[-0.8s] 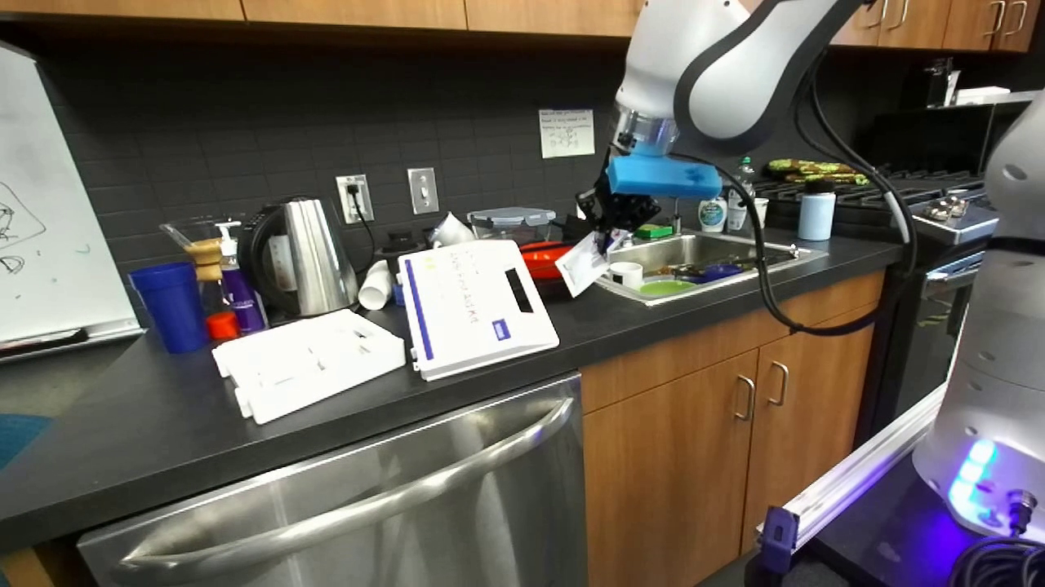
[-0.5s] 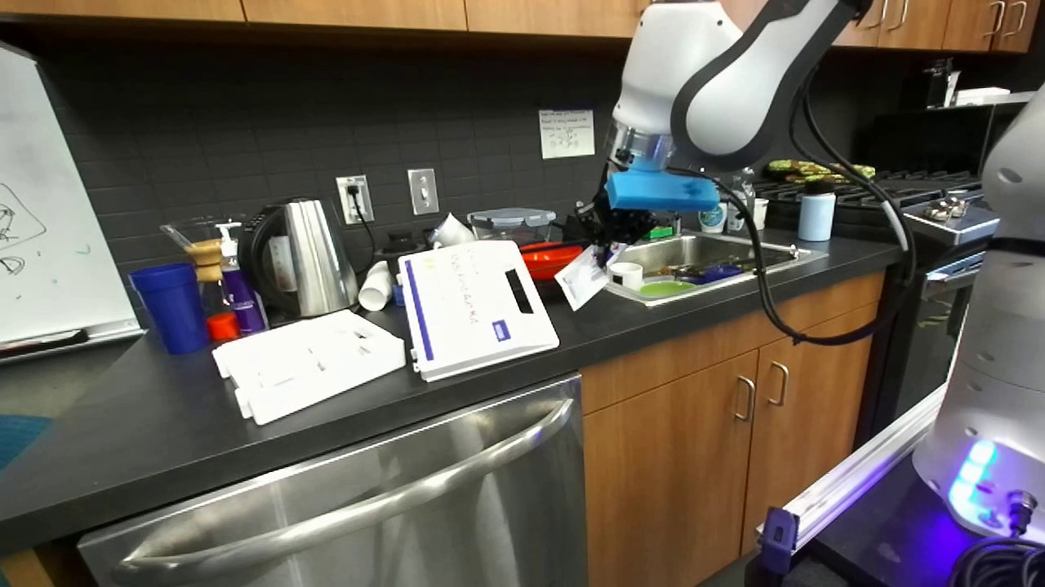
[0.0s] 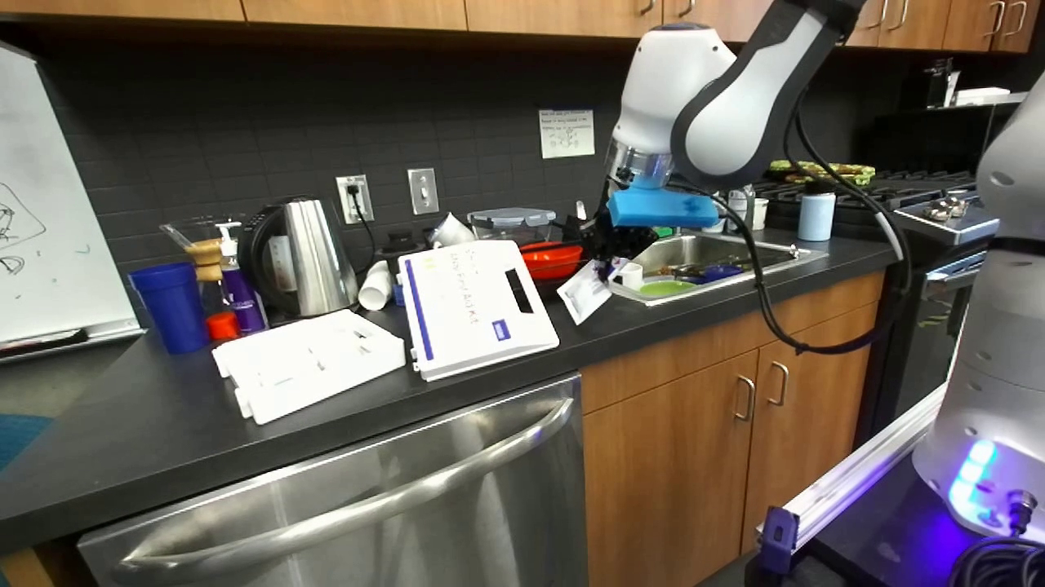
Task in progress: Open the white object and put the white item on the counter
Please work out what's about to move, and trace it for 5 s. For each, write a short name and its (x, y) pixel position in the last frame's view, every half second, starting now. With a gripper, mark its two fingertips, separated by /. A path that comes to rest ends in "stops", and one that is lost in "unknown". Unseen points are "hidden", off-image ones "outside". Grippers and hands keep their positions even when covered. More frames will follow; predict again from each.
white and purple packet: (589, 289) (594, 301) (587, 301) (578, 299) (570, 298) (571, 302) stops
gripper: (604, 279)/(602, 279) (608, 291)/(606, 291) (603, 288)/(602, 288) (593, 283)/(592, 283) (585, 288)/(583, 288) (580, 294)/(578, 294) (593, 294)/(571, 292) (601, 281)/(559, 281) (605, 276)/(562, 279) (616, 284)/(571, 287) (610, 257)/(563, 268)

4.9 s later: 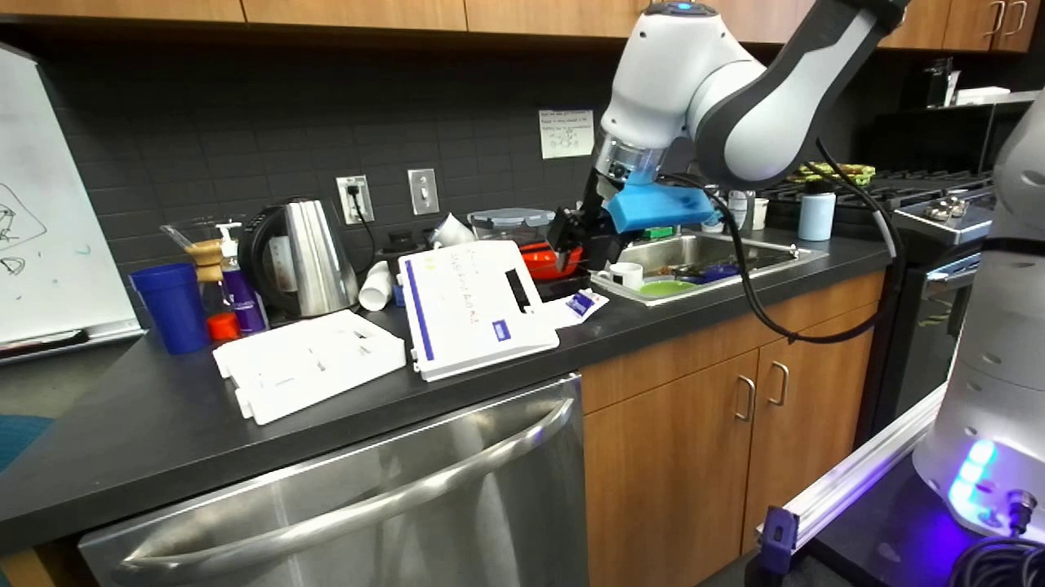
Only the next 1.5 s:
gripper: (607, 263)/(560, 270) (645, 240)/(601, 259) (735, 201)/(707, 225) (759, 197)/(738, 218)

